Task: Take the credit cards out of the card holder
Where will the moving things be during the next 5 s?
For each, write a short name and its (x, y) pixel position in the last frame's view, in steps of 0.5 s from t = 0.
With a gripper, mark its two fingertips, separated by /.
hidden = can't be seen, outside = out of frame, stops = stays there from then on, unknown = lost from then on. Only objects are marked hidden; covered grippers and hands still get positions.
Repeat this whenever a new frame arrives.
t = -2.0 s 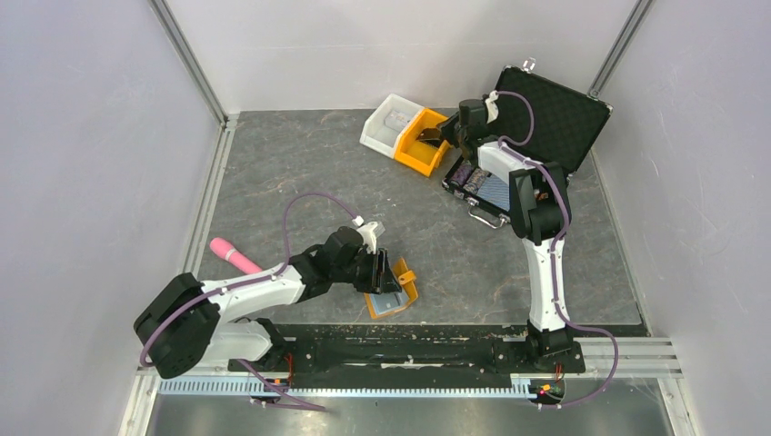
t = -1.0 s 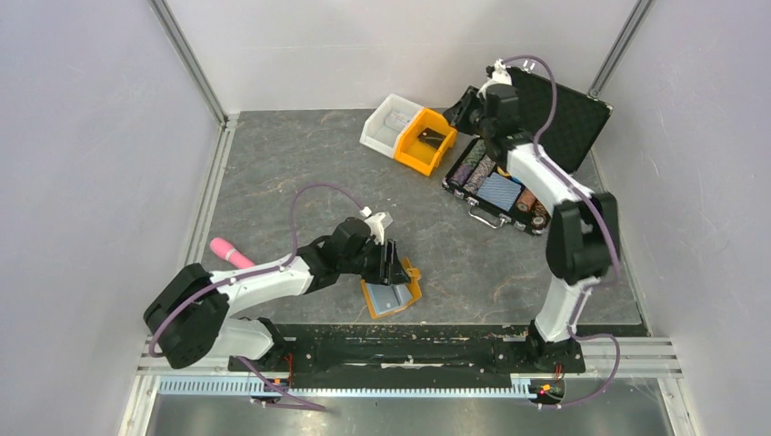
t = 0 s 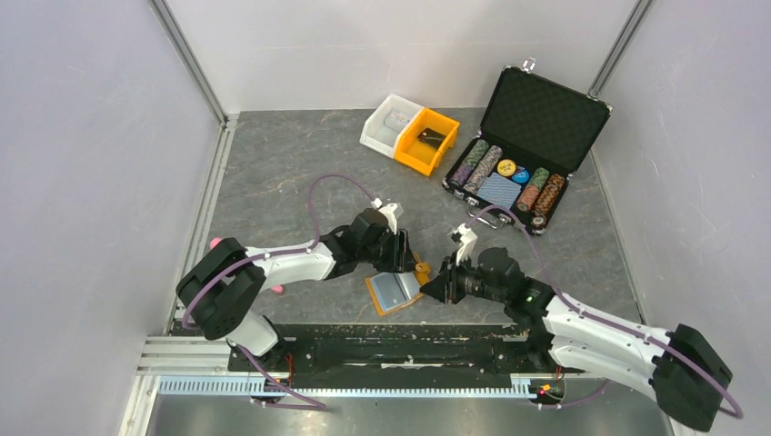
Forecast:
orange card holder: (396, 289) (398, 288) (400, 283) (399, 281) (399, 278) (400, 274) (401, 271) (401, 273) (401, 275) (404, 284) (408, 301)
robot's left gripper: (406, 266)/(418, 267) (405, 261)/(419, 262) (375, 244)/(392, 244) (355, 287)/(371, 286) (360, 289)/(375, 288) (360, 289)/(375, 289) (363, 289)/(378, 289) (367, 286)/(383, 285) (379, 282)/(382, 282) (385, 281)/(385, 281) (384, 294)/(384, 294)
robot's right gripper: (420, 289)/(423, 287) (411, 294)/(415, 292) (413, 288)/(418, 286) (411, 286)/(416, 286) (399, 276)/(404, 275) (402, 264)/(407, 263) (409, 266)/(414, 266) (411, 273)/(415, 273) (411, 278)/(414, 278) (408, 285)/(417, 283) (399, 296)/(411, 290)

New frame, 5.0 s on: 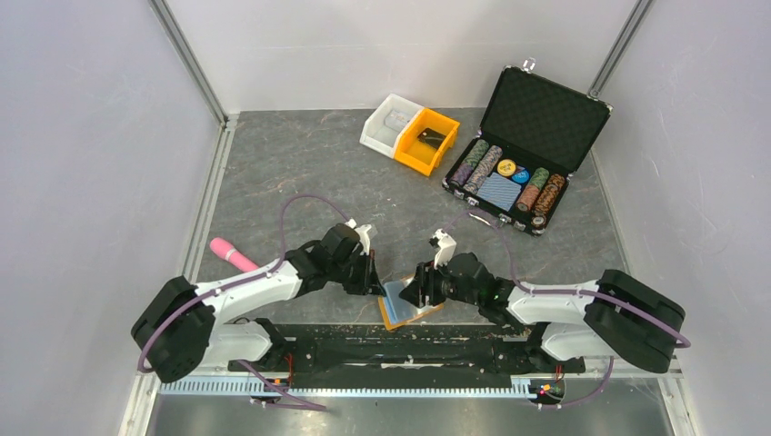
robot's left gripper: (384, 293)/(384, 293) (383, 295)/(383, 295) (383, 296)/(383, 296) (383, 296)/(383, 296) (384, 297)/(384, 297) (380, 296)/(384, 296) (373, 275)/(381, 276) (380, 296)/(382, 296) (383, 300)/(384, 300) stops
robot's right gripper: (400, 294)/(412, 289) (390, 303)/(405, 295) (389, 301)/(406, 292) (393, 298)/(411, 289) (401, 294)/(420, 286) (408, 284)/(426, 276) (404, 292)/(411, 288) (406, 299)/(411, 296) stops

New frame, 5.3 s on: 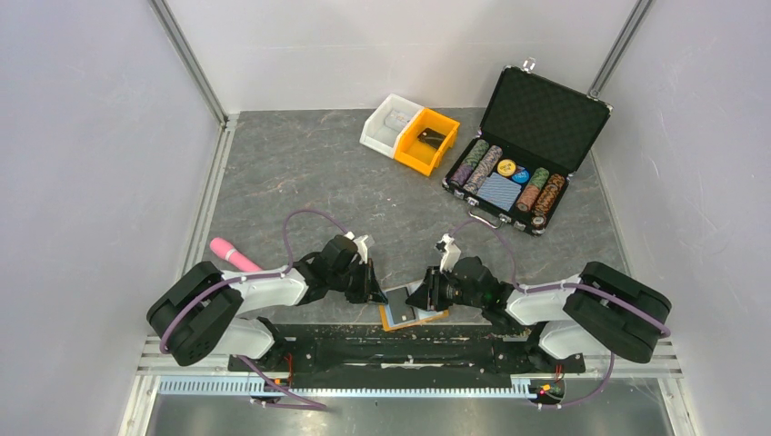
black credit card: (401, 305) (401, 305) (402, 305) (404, 303) (406, 303) (408, 303) (413, 300) (423, 292) (427, 282) (423, 280) (418, 280)
robot's left gripper: (386, 301)/(386, 301) (386, 301)/(386, 301) (386, 301)/(386, 301) (388, 301)/(388, 301) (389, 301)/(389, 301) (390, 300)/(390, 300) (391, 300)/(391, 300) (391, 299)/(391, 299) (389, 289)/(399, 288) (396, 279)/(408, 279) (401, 276)/(412, 275)
robot's right gripper: (406, 301)/(410, 300) (406, 301)/(410, 301) (407, 301)/(410, 301) (407, 294)/(412, 294) (411, 297)/(412, 297) (416, 296)/(416, 296) (421, 293)/(421, 293) (432, 286)/(432, 286) (435, 275)/(435, 275) (431, 273)/(431, 273) (428, 273)/(428, 273)

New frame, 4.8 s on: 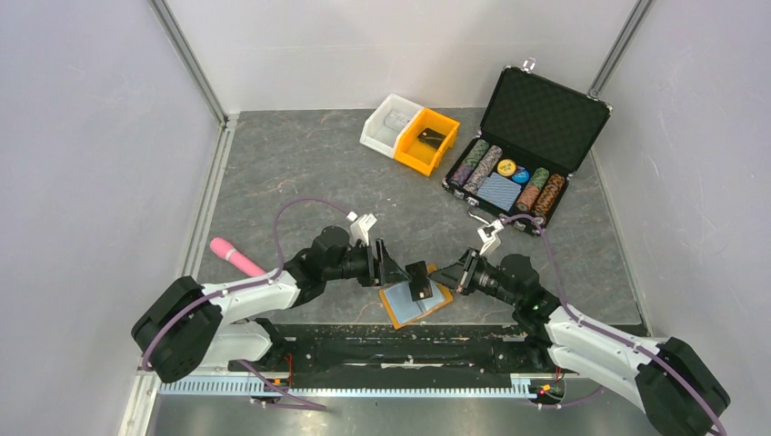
black credit card: (418, 281) (417, 278) (413, 282) (407, 295) (409, 318) (408, 320) (409, 321) (411, 323) (411, 314) (411, 304) (420, 237)
robot's left gripper: (399, 278)/(411, 278) (407, 274)/(414, 272) (413, 277)/(413, 277) (407, 294)/(407, 294) (410, 315)/(410, 315) (410, 318)/(410, 318) (411, 318)/(411, 318) (411, 319)/(411, 319) (412, 319)/(412, 319) (395, 289)/(414, 303) (354, 255)/(382, 268)
robot's right gripper: (428, 275)/(428, 275) (428, 273)/(428, 273) (428, 276)/(430, 275) (424, 263)/(428, 257) (418, 292)/(419, 288) (420, 301)/(420, 297) (420, 302)/(419, 298) (419, 306)/(418, 303) (417, 306)/(417, 306) (419, 286)/(419, 286) (440, 215)/(440, 215)

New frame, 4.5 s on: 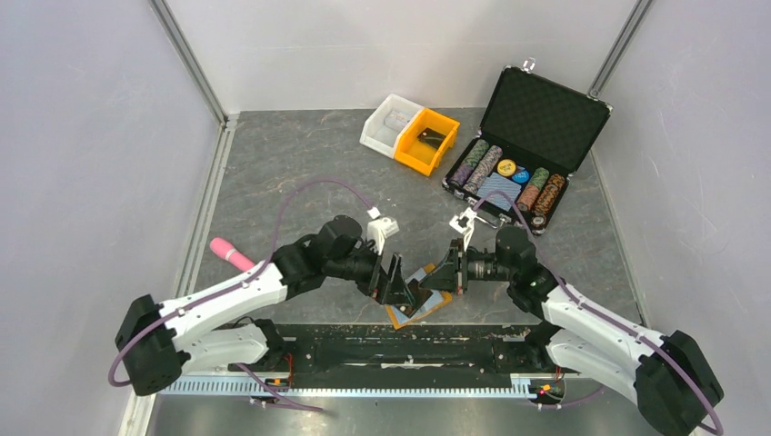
black credit card: (413, 299) (421, 230) (428, 161) (432, 132) (433, 130) (432, 134) stops
robot's left gripper: (394, 287)/(413, 300) (352, 255)/(381, 267) (331, 250)/(363, 262) stops
robot's right gripper: (419, 284)/(419, 284) (441, 211)/(441, 211) (449, 152)/(449, 152) (447, 124)/(447, 124) (448, 123)/(448, 123) (446, 127)/(446, 127) (447, 124)/(447, 124) (445, 122)/(445, 122) (444, 122)/(444, 122) (446, 118)/(447, 120) (451, 101)/(453, 103)

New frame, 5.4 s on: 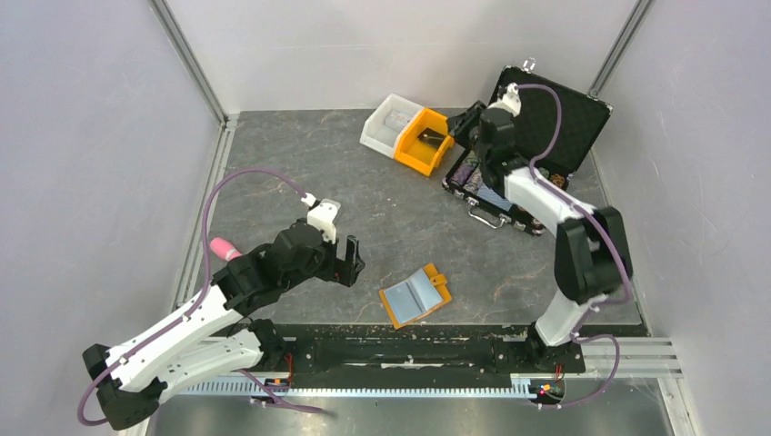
robot's left gripper: (331, 251)/(363, 262) (323, 255)/(355, 265) (311, 251)/(343, 259) (310, 251)/(342, 259) (310, 252)/(342, 260) (310, 252)/(342, 261) (317, 255)/(348, 264) (346, 275)/(372, 282) (358, 292)/(381, 295) (381, 302)/(387, 303) (401, 300)/(402, 300)
robot's right gripper: (450, 119)/(456, 123) (420, 230)/(429, 229) (396, 292)/(413, 282) (394, 306)/(413, 292) (395, 304)/(414, 291) (395, 305)/(412, 292) (397, 301)/(408, 295) (408, 295)/(412, 294) (414, 294)/(414, 294) stops

